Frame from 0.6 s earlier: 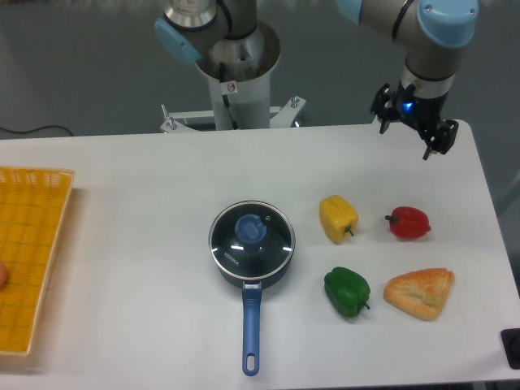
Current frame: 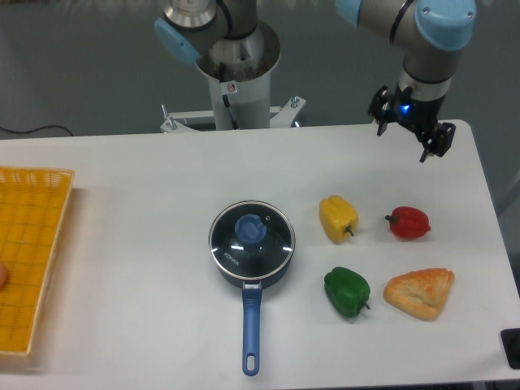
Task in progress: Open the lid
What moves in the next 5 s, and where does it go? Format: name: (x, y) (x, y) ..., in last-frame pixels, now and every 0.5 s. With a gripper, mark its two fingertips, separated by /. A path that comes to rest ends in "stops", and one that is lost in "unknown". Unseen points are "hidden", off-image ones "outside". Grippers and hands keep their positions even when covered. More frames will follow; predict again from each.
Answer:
gripper: (424, 157)/(384, 133) (409, 164)/(368, 143) (396, 172)/(353, 154) (355, 187)/(312, 171) (319, 183)/(277, 168) (300, 197)/(260, 178) (314, 213)/(281, 185) (304, 221)/(278, 188) (290, 225)/(268, 189) (279, 233)/(259, 197) (278, 238)/(258, 202)

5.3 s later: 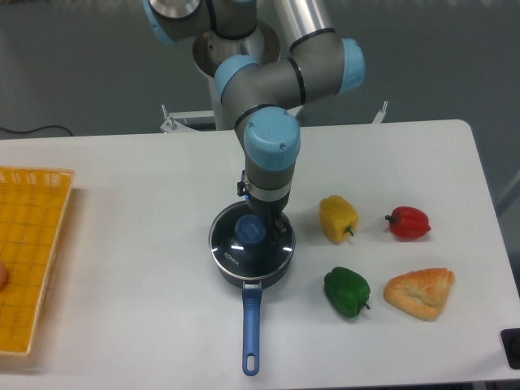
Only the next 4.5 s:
glass pot lid with blue knob: (252, 239) (252, 239) (252, 239) (252, 239) (252, 239) (253, 239) (253, 239) (254, 232) (256, 227) (257, 225)
gripper: (273, 242)/(253, 205) (269, 248)/(249, 211) (262, 250)/(243, 213) (260, 249)/(242, 212) (256, 246)/(242, 219) (256, 246)/(243, 220) (256, 244)/(243, 219) (259, 233)/(245, 207) stops

